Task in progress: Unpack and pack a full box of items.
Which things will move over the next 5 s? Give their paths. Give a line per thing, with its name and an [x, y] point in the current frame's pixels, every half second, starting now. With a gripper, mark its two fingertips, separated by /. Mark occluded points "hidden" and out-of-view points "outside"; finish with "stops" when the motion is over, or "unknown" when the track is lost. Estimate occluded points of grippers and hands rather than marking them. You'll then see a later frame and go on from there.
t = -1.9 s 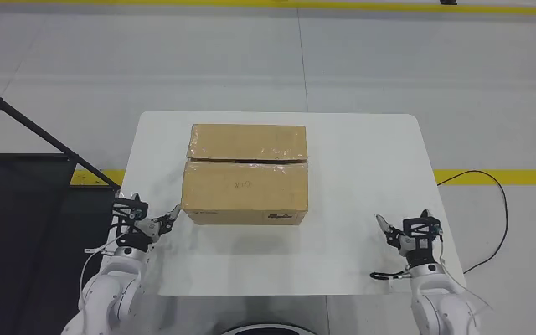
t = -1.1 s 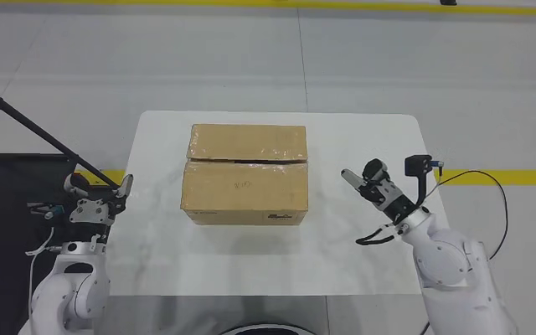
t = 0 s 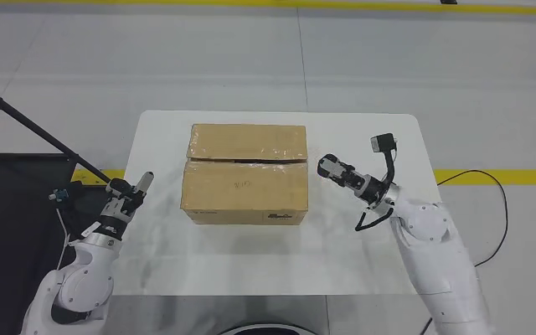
brown cardboard box: [245, 174] [245, 174] [245, 174] [245, 178] [245, 189] [245, 191] [245, 191] [245, 191] [245, 191] [245, 191] [245, 184]
robot's left gripper: [119, 183]/[151, 174] [119, 183]/[151, 174] [121, 180]/[152, 172] [134, 174]/[159, 178] [160, 188]/[167, 215] [179, 218]/[185, 262] [180, 222]/[187, 266] [185, 221]/[192, 267] stops
robot's right gripper: [322, 162]/[320, 161] [312, 163]/[306, 163] [329, 176]/[305, 170] [328, 228]/[295, 210] [303, 261]/[282, 237] [299, 233]/[281, 216] [309, 187]/[290, 187] [300, 170]/[286, 182] [297, 152]/[286, 170] [294, 134]/[287, 149] [274, 113]/[281, 126]

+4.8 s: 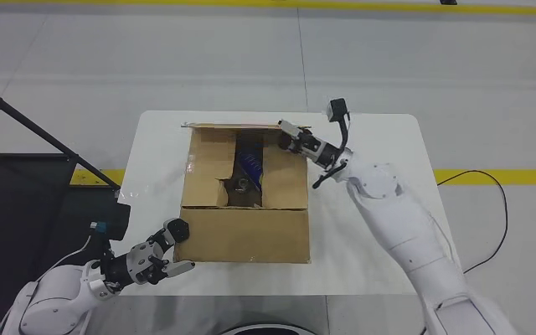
brown cardboard box: [245, 191] [245, 173] [245, 173] [245, 173] [245, 178] [245, 176] [245, 172] stops
robot's left gripper: [184, 221]/[192, 268] [184, 221]/[192, 268] [184, 221]/[192, 268] [192, 226]/[199, 276] [189, 231]/[197, 280] [190, 230]/[196, 280] [156, 204]/[168, 234] [150, 199]/[163, 224] [134, 193]/[153, 213] [142, 195]/[158, 220] [143, 197]/[161, 221]
robot's right gripper: [280, 122]/[281, 136] [268, 107]/[280, 120] [267, 107]/[279, 118] [268, 93]/[283, 103] [271, 92]/[286, 107] [272, 83]/[282, 98] [256, 100]/[254, 117] [240, 115]/[245, 132] [225, 142]/[238, 163] [222, 137]/[230, 159] [208, 122]/[214, 142]

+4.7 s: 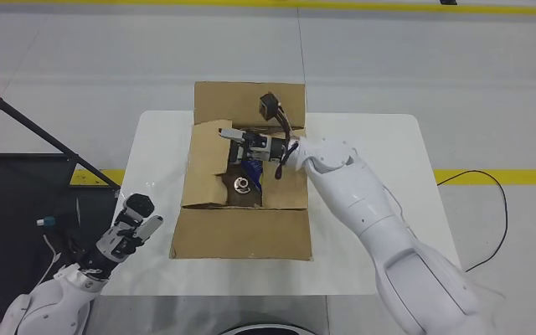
robot's left gripper: [143, 196]/[159, 221] [135, 198]/[156, 220] [99, 199]/[122, 214] [101, 196]/[125, 214] [86, 200]/[110, 195] [93, 209]/[123, 196] [117, 196]/[167, 200] [118, 182]/[174, 187] [93, 180]/[151, 179] [90, 183]/[148, 184] [82, 187]/[139, 184]
robot's right gripper: [221, 129]/[226, 151] [196, 120]/[206, 138] [167, 122]/[186, 134] [145, 137]/[174, 140] stops

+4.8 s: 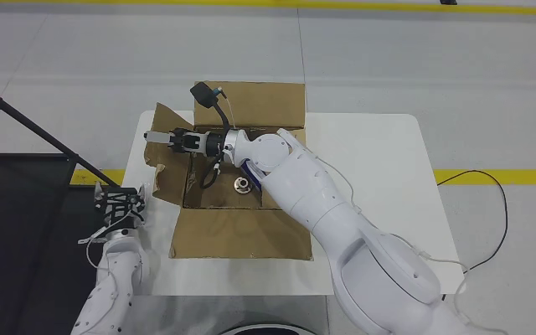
robot's left gripper: [88, 185]/[144, 185] [79, 189]/[135, 185] [81, 192]/[138, 190] [82, 202]/[139, 205] [86, 199]/[144, 203] [53, 204]/[122, 202] [15, 212]/[84, 188] [28, 214]/[78, 184] [28, 214]/[78, 184] [25, 208]/[75, 178] [55, 177]/[94, 154]
robot's right gripper: [145, 135]/[174, 138] [145, 135]/[174, 138] [145, 135]/[174, 138] [145, 135]/[174, 138] [144, 136]/[174, 139] [144, 142]/[175, 144] [130, 157]/[167, 154] [124, 173]/[163, 167] [123, 181]/[164, 173] [125, 168]/[163, 161] [143, 145]/[175, 132]

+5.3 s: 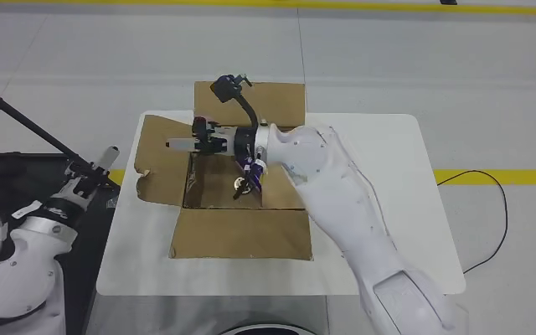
robot's left gripper: [84, 167]/[115, 148] [165, 173]/[192, 166] [180, 177]/[215, 173] [228, 180]/[247, 155] [247, 181]/[267, 154] [256, 184]/[274, 158] [262, 184]/[278, 160] [269, 171]/[287, 148] [292, 163]/[313, 138] [318, 165]/[345, 141] [326, 181]/[360, 162]
robot's right gripper: [167, 146]/[195, 127] [243, 190]/[265, 152] [263, 186]/[285, 155] [279, 193]/[295, 157] [300, 199]/[312, 164] [295, 198]/[308, 164] [293, 199]/[306, 165] [293, 196]/[307, 161] [317, 192]/[331, 156] [349, 200]/[361, 163] [371, 205]/[381, 171]

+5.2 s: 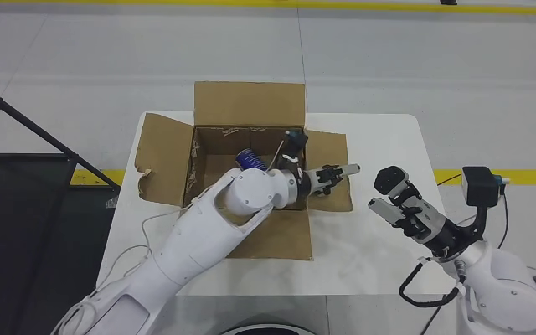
robot's left gripper: [324, 184]/[360, 166] [321, 188]/[360, 172] [320, 187]/[360, 169] [319, 166]/[357, 142] [252, 123]/[275, 86] [153, 139]/[153, 99] [129, 163]/[124, 128] [129, 163]/[124, 128] [130, 163]/[125, 128] [126, 160]/[114, 122] [116, 159]/[98, 121]
robot's right gripper: [371, 205]/[381, 170] [371, 205]/[381, 170] [371, 205]/[381, 170] [365, 206]/[378, 170] [305, 197]/[330, 150] [247, 181]/[279, 146] [240, 184]/[274, 153] [237, 185]/[276, 157] [240, 189]/[278, 163] stops

